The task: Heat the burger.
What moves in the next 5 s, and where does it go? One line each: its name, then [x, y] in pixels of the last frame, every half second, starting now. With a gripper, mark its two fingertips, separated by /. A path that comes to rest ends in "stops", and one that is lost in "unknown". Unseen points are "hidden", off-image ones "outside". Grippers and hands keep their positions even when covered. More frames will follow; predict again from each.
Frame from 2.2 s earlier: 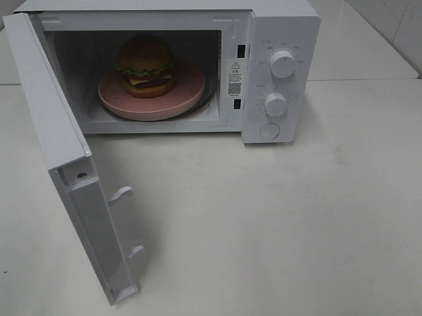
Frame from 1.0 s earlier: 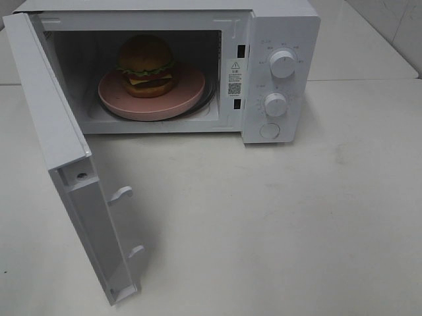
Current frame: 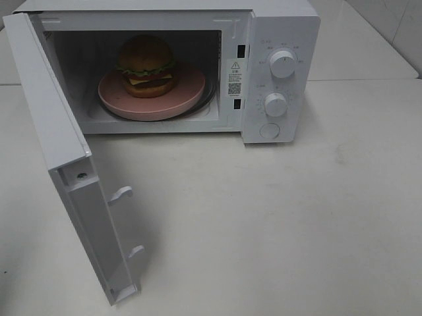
white microwave door: [71, 155] [71, 155] [71, 155] [77, 153] [82, 151] [127, 115] [138, 88] [137, 82] [136, 79] stops
left gripper: outside outside outside outside [46, 126]/[48, 135] [94, 99]/[97, 107] [134, 71]/[137, 78] [170, 72]/[174, 77] [189, 68]/[193, 72] [189, 58]/[194, 62] [207, 144]/[214, 139]

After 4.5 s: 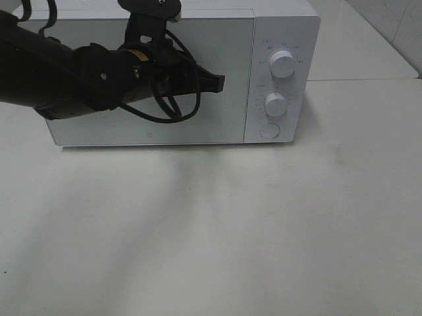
left gripper: [189, 58]/[194, 62] [207, 144]/[214, 139] [175, 191]/[184, 180] [65, 178]/[77, 167] [1, 162]/[7, 154] outside outside outside outside outside outside

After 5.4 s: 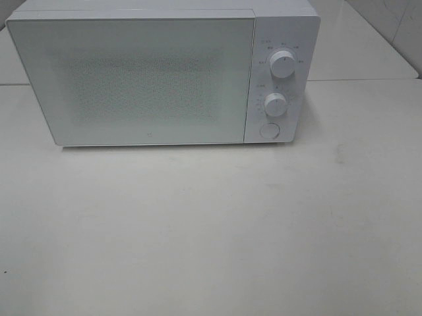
right gripper: outside outside outside outside outside [356, 83]/[405, 83] [330, 93]/[386, 95] [300, 111]/[361, 112] [273, 109]/[335, 109] [255, 105]/[315, 105] [251, 100]/[308, 101]

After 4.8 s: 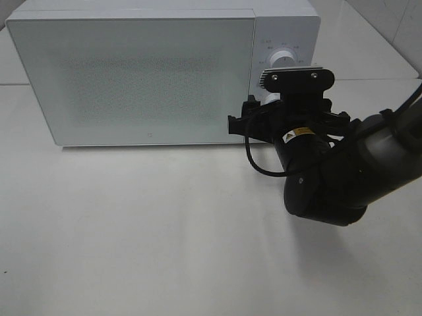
right gripper: [251, 101]/[310, 101] [250, 99]/[305, 101] [256, 100]/[298, 102] [263, 102]/[288, 103] [264, 99]/[287, 107] [266, 96]/[286, 112] [268, 94]/[284, 114] [273, 93]/[279, 116] [278, 92]/[274, 116] [281, 93]/[271, 116] [282, 93]/[269, 115]

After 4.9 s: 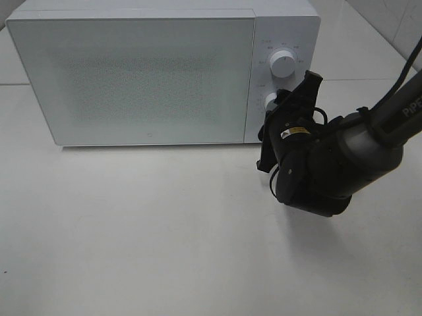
right gripper: [282, 93]/[269, 115] [281, 93]/[270, 116] [281, 84]/[272, 141] [263, 118]/[289, 177] [269, 146]/[312, 180] [299, 165]/[336, 174] [340, 176]/[357, 190] [394, 172]/[405, 193] outside outside outside

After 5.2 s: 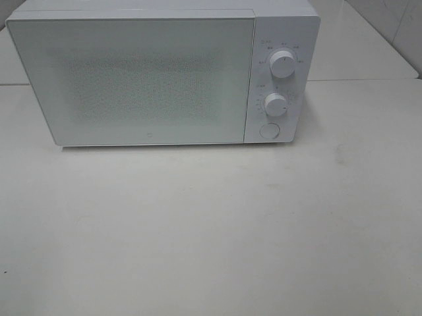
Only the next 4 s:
right gripper: outside outside outside outside outside [388, 65]/[421, 62] [364, 88]/[411, 89] [333, 116]/[388, 118] [288, 130]/[349, 132]

